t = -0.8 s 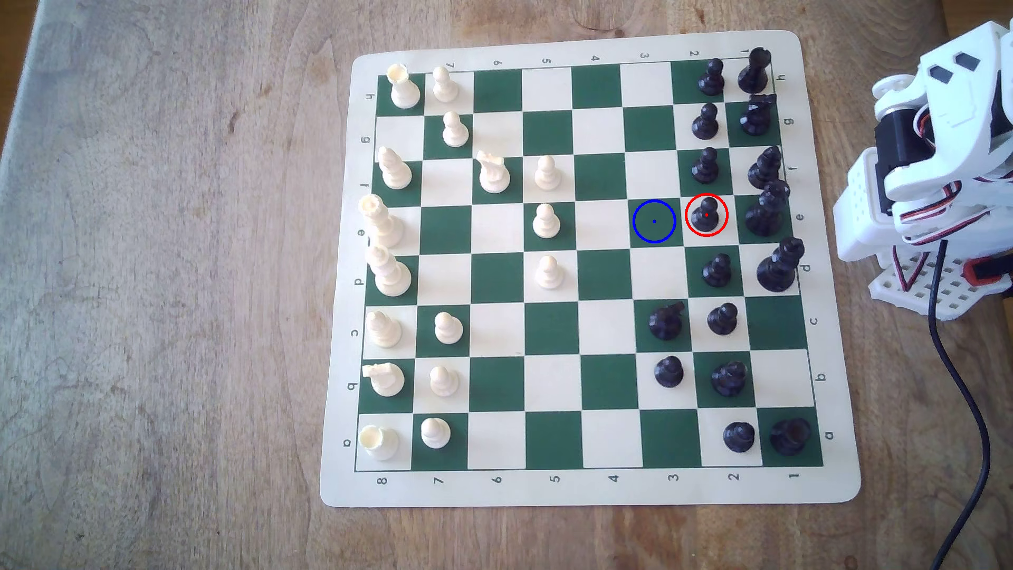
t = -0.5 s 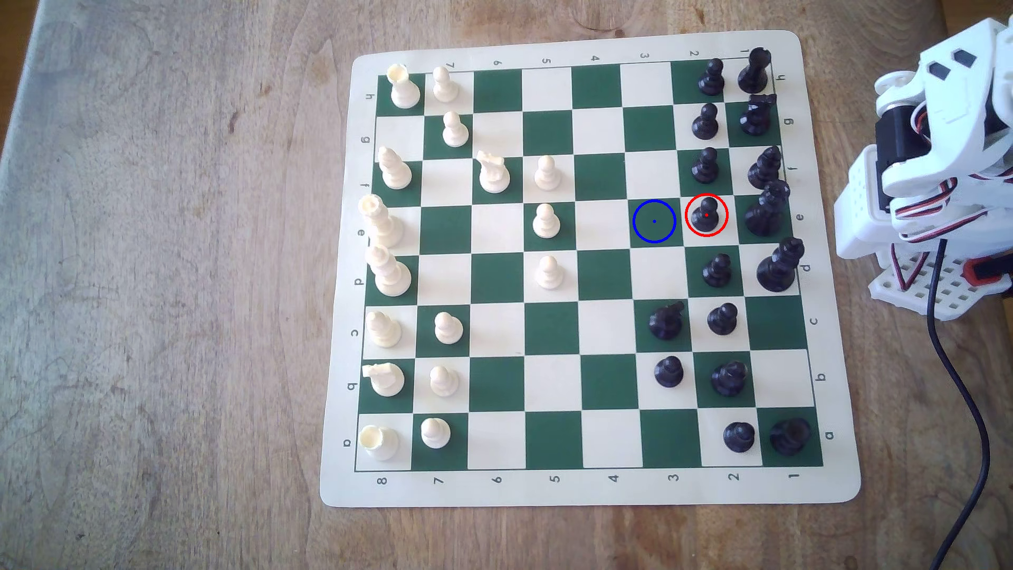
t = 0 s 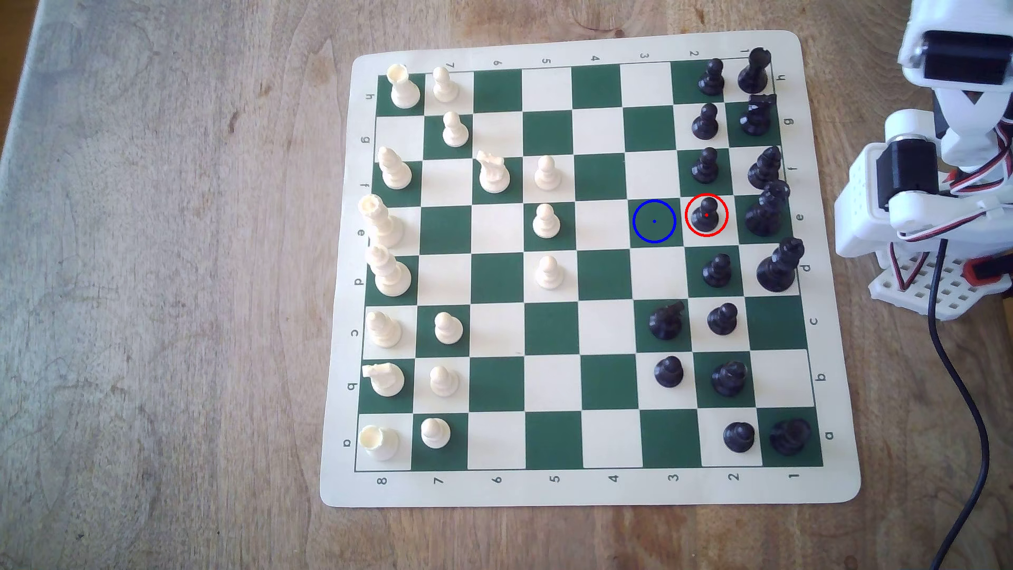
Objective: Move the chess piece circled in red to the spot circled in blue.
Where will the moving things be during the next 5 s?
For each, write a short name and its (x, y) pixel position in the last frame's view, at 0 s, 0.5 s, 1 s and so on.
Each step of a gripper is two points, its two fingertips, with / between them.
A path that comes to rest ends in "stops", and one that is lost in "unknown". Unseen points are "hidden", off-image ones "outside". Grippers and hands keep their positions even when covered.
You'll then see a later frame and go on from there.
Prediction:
gripper: outside outside (680, 86)/(679, 87) (728, 140)/(726, 145) (728, 175)/(721, 204) (719, 188)/(711, 215) (718, 202)/(713, 223) (708, 205)/(702, 226) (694, 206)/(688, 226) (694, 203)/(692, 211) (705, 196)/(702, 203)

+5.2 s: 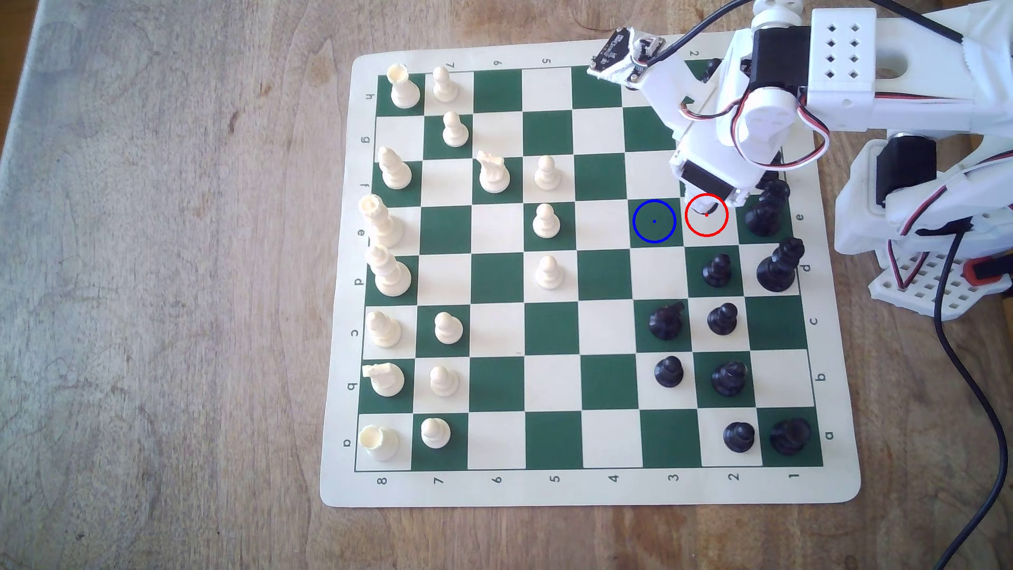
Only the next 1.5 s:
black pawn: (706, 199) (687, 207) (669, 214) (654, 220)
gripper: (695, 188)/(692, 196) (654, 200)/(652, 208) (636, 204)/(634, 212) (642, 214)/(640, 222)

